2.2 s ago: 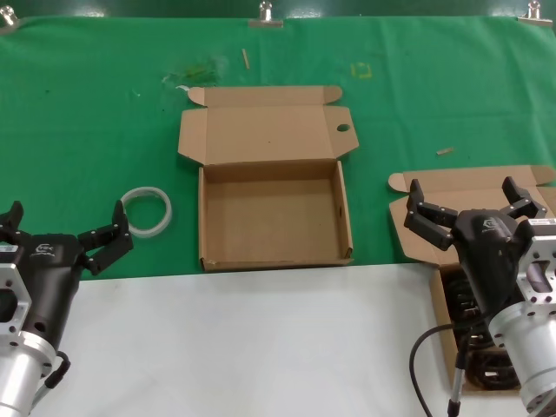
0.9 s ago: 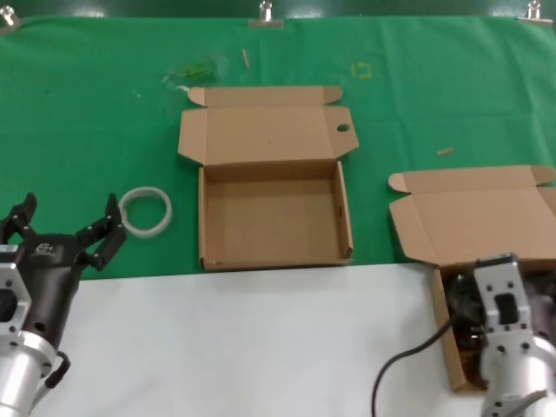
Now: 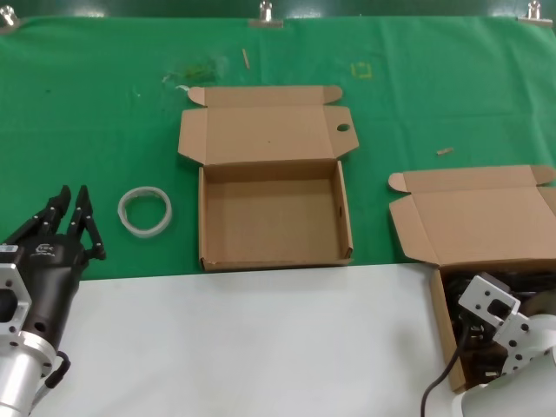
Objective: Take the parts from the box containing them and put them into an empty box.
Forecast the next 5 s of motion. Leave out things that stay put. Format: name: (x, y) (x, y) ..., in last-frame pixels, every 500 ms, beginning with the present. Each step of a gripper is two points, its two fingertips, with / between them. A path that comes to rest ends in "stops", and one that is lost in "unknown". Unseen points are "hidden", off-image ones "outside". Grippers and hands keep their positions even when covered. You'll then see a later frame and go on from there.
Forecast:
bundled black power cord: (507, 288) (507, 288) (507, 288) (507, 288) (508, 286) (509, 270) (491, 237) (395, 206) (305, 179) (273, 182) (266, 192)
robot's left gripper: (63, 186)/(85, 186) (71, 185)/(78, 185) (72, 185)/(77, 185) (71, 185)/(78, 185) (65, 185)/(84, 186) (51, 188)/(96, 188) (30, 194)/(111, 195) (22, 198)/(117, 198) stops
robot's right gripper: (529, 322)/outside (516, 322)/outside (515, 317)/outside (519, 308)/outside (522, 293)/(544, 263) (522, 286)/(530, 275) (526, 240)/(533, 232) (408, 191)/(414, 182) (310, 182)/(315, 173) (276, 193)/(281, 184) (274, 198)/(281, 188)

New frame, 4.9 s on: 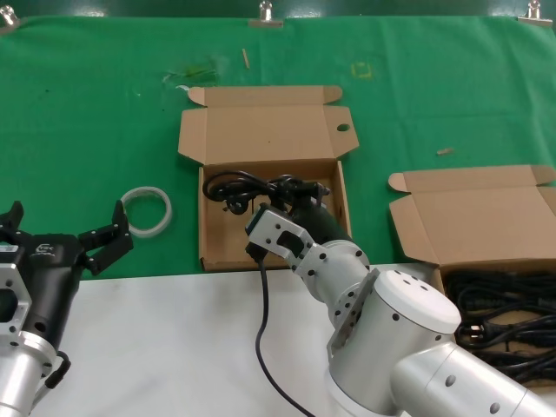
bundled black power cord: (264, 190) (274, 197) (278, 200) stops
robot's right gripper: (275, 197)/(280, 189) (273, 201)/(283, 186) (268, 212)/(290, 177) (270, 206)/(320, 155) (290, 186)/(363, 144) (324, 171)/(409, 145) (365, 169)/(454, 156) (407, 179)/(496, 177) (414, 182)/(503, 181) stops

